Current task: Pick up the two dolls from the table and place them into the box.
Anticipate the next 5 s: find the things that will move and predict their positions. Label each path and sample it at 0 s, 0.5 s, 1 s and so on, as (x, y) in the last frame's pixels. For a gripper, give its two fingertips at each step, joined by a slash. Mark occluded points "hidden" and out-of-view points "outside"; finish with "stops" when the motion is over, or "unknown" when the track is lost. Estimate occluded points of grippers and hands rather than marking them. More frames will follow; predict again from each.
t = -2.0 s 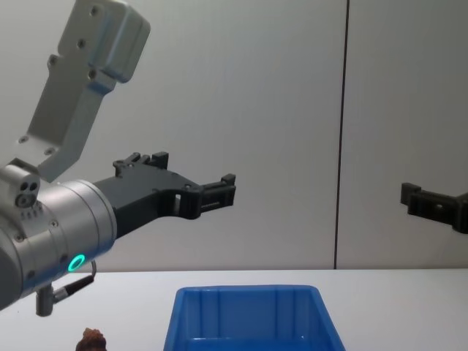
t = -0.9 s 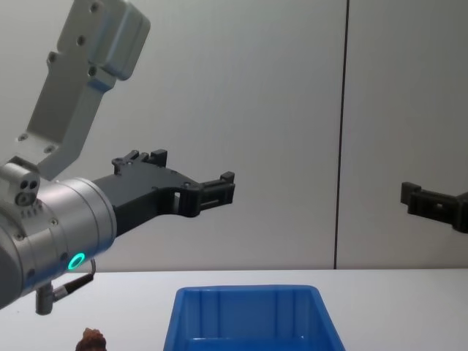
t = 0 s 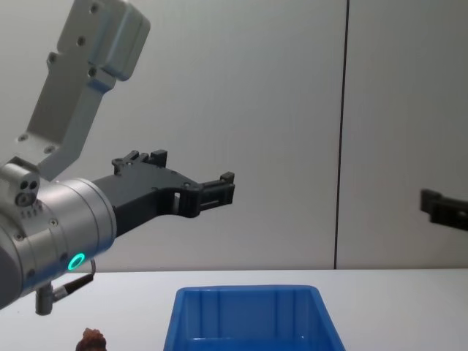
blue toy figure: hidden hidden hidden hidden hidden hidden hidden (462, 318) (430, 252) (364, 193) (310, 188)
right gripper: (425, 199)/(467, 182) outside outside outside outside outside outside outside (413, 253)/(440, 245) (350, 191)/(375, 186) (297, 185)/(322, 180)

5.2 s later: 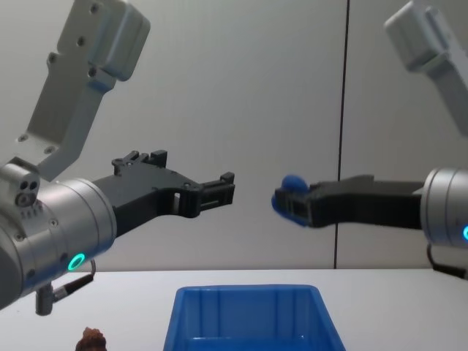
blue toy figure: (292, 200) (290, 254) hidden hidden hidden hidden hidden hidden hidden hidden hidden
right gripper: (279, 197)/(303, 192) (275, 264)/(301, 251) (269, 301)/(304, 273) (287, 291)/(333, 258) (356, 291)/(404, 263) (412, 326)/(459, 296) outside outside outside outside outside

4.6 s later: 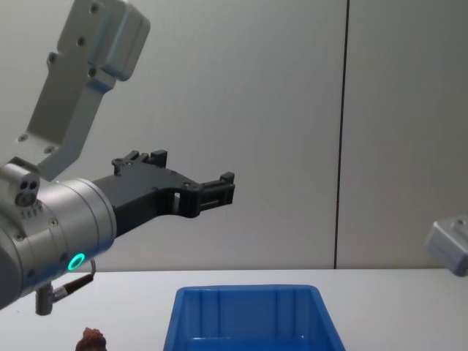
pink toy pig: hidden (393, 350) (401, 333) (392, 273) (348, 238) (291, 234) hidden hidden hidden hidden hidden
left gripper: (162, 156)/(230, 178) (162, 156)/(230, 178) (162, 156)/(230, 178) (162, 156)/(230, 178) (162, 156)/(230, 178) (162, 156)/(230, 178) (162, 156)/(230, 178) (162, 156)/(230, 178) (161, 156)/(228, 178) (125, 189)/(197, 206) (84, 236)/(160, 247)
right gripper: outside (384, 350)/(404, 350) (390, 350)/(411, 345) (378, 300)/(400, 290) (333, 258)/(356, 250) (276, 246)/(301, 238) (230, 269)/(280, 250) (268, 249)/(317, 233) (343, 236)/(393, 224) outside outside

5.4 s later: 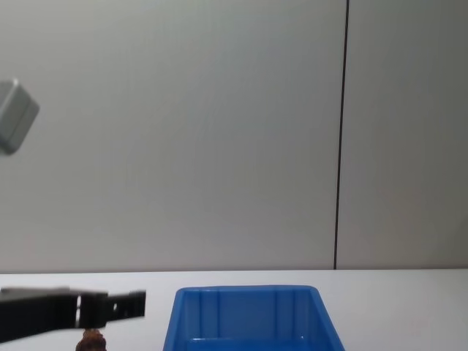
brown toy lion: (91, 349) (92, 349) (94, 349) (91, 349) (87, 349) (86, 349) (86, 313) (85, 269) (95, 234) (152, 240) (203, 257)
left gripper: (64, 295)/(141, 301) (64, 316)/(138, 320) (63, 338)/(134, 340) (59, 350)/(120, 350) (63, 350)/(90, 350) (64, 350)/(80, 350) (68, 326)/(82, 327) (73, 295)/(86, 296) (88, 271)/(99, 273) (143, 279)/(152, 282) (198, 297)/(209, 302)

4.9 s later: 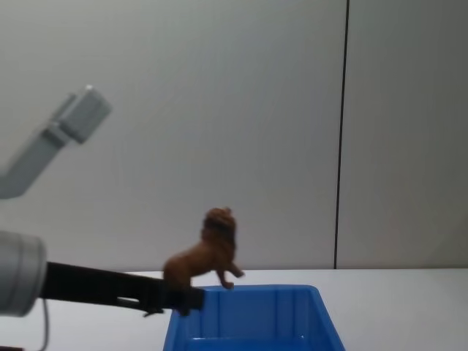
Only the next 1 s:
left gripper: (192, 296)/(200, 300) (221, 300)/(243, 310) (249, 303)/(286, 320)

